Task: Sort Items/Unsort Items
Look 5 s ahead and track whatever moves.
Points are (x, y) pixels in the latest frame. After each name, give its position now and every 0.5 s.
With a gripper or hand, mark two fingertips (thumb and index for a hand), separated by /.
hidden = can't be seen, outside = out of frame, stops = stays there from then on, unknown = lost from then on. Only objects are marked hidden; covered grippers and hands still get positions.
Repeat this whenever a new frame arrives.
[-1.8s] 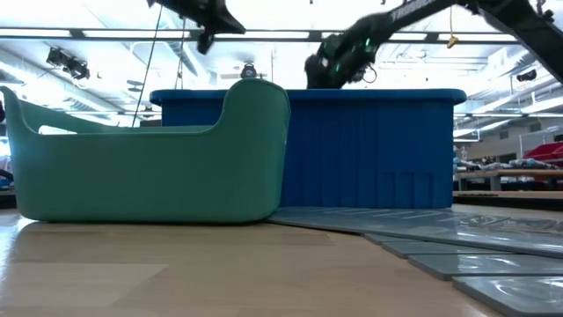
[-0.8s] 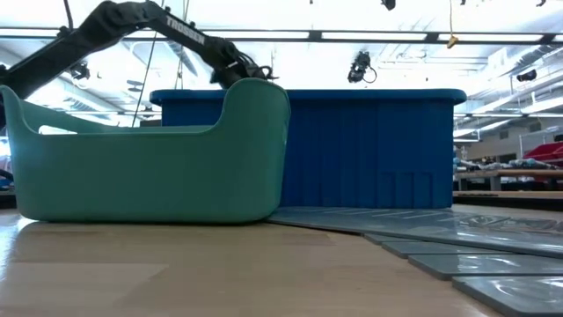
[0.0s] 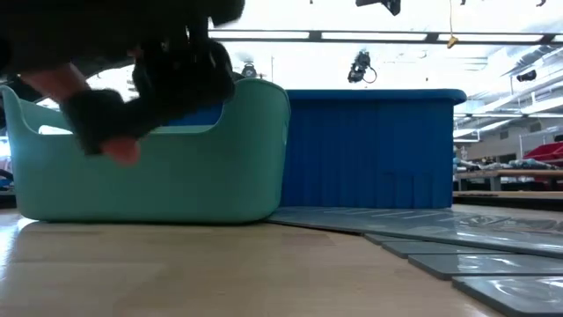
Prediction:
green block: hidden hidden hidden (258, 44) (243, 55) hidden hidden hidden hidden hidden hidden
human hand: (141, 55)/(130, 158) (135, 71)/(124, 166) outside outside outside outside outside outside outside outside outside
robot's left gripper: (279, 182)/(283, 183) (279, 184)/(283, 186) (283, 183)/(285, 183) (281, 86)/(282, 81) (243, 53)/(240, 41) (192, 88)/(186, 71) (213, 87)/(202, 52) (254, 80)/(257, 78) (265, 133)/(271, 131) (249, 177)/(262, 178) (254, 191)/(268, 192)

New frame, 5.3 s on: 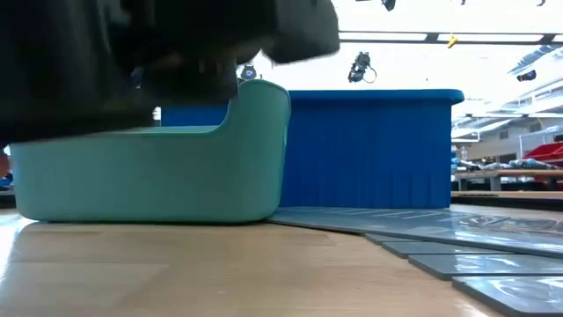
green block: hidden hidden hidden (196, 62) (140, 79) hidden hidden hidden hidden hidden hidden
robot's left gripper: (256, 194)/(267, 195) (255, 146)/(261, 145) (253, 79)/(257, 72) (193, 62)/(194, 49) (144, 91)/(140, 70) (182, 73)/(179, 49) (251, 72)/(256, 66) (270, 127)/(274, 124) (259, 164)/(270, 162) (253, 184)/(266, 183) (261, 198)/(274, 197)

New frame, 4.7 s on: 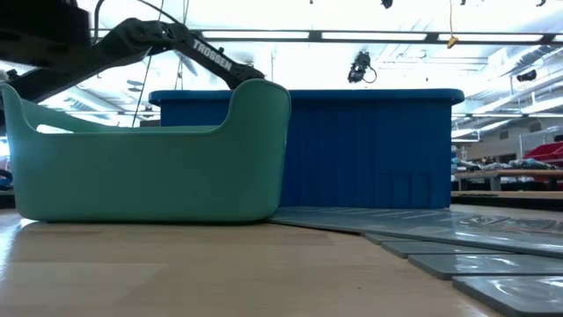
green block: hidden hidden hidden (256, 23) hidden hidden hidden hidden (211, 2) (140, 92) hidden
robot's left gripper: (256, 190)/(270, 189) (262, 198)/(271, 198) (264, 129)/(266, 127) (260, 42)/(261, 37) (264, 6)/outside outside outside outside outside (134, 113)/(128, 110) (151, 123)/(140, 117)

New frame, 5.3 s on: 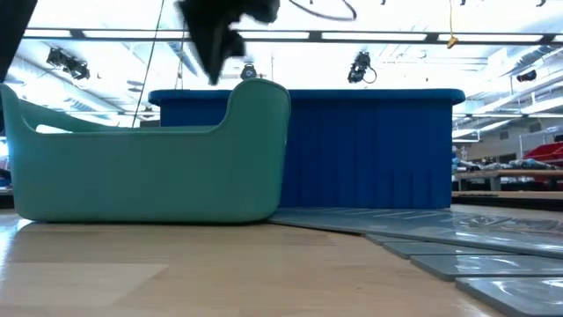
human hand: outside outside outside outside (167, 32)/(176, 104) (110, 58)/(93, 122) (191, 43)/(194, 130) (182, 22)/(182, 107) (178, 13)/(177, 85) (182, 6)/(182, 64) (185, 0)/(186, 44)
robot's left gripper: (209, 86)/(202, 77) (273, 64)/(278, 58) (281, 93)/(285, 89) (279, 136)/(280, 136) (284, 167)/(284, 167) (275, 184)/(275, 184) (294, 167)/(294, 167) (288, 183)/(288, 183) (295, 159)/(296, 159) (284, 184)/(286, 184) (292, 159)/(293, 158)
robot's right gripper: outside outside (326, 17)/(326, 17) (304, 56)/(304, 56) (300, 57)/(300, 57) stops

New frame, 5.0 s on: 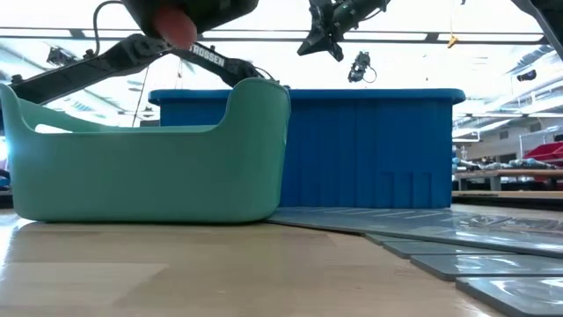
green block: hidden hidden hidden hidden hidden hidden (251, 8) (208, 14) (143, 74) (135, 117) hidden
human hand: (185, 0)/(186, 44) (186, 48)/(193, 131) (186, 65)/(192, 153) (186, 80)/(188, 167) (201, 4)/(195, 76) outside outside outside outside outside outside
robot's left gripper: (292, 159)/(293, 158) (289, 176)/(292, 176) (288, 181)/(289, 181) (288, 191)/(289, 192) (299, 168)/(301, 167) (283, 74)/(283, 68) (262, 7)/outside (192, 14)/outside (140, 96)/(136, 79) (140, 128)/(137, 97) (140, 51)/(136, 29)
robot's right gripper: (298, 53)/(298, 53) (300, 49)/(300, 49) (302, 46)/(302, 46) (305, 49)/(305, 49) (313, 44)/(313, 44) (334, 21)/(334, 21) (334, 19)/(334, 19) (338, 21)/(338, 21) (339, 23)/(339, 23) (332, 16)/(332, 16) (319, 10)/(319, 11)

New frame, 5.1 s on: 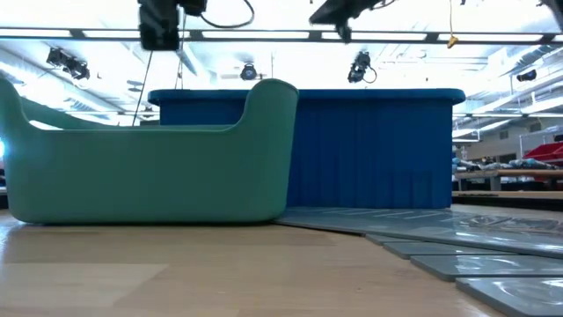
mint green plastic basket: (147, 156) (147, 156) (142, 156) (134, 155) stops
robot's left gripper: (165, 34)/(164, 22) (233, 32)/(233, 31) (227, 41)/(227, 40) (223, 45)/(223, 45) stops
robot's right gripper: (311, 19)/(311, 20) (309, 121)/(311, 128) (326, 173)/(332, 184) (332, 202)/(340, 208) (328, 182)/(328, 182) (347, 161)/(353, 169) (363, 191)/(385, 203) (372, 203)/(376, 206) (326, 162)/(326, 162) (327, 157)/(333, 160) (323, 185)/(344, 188)

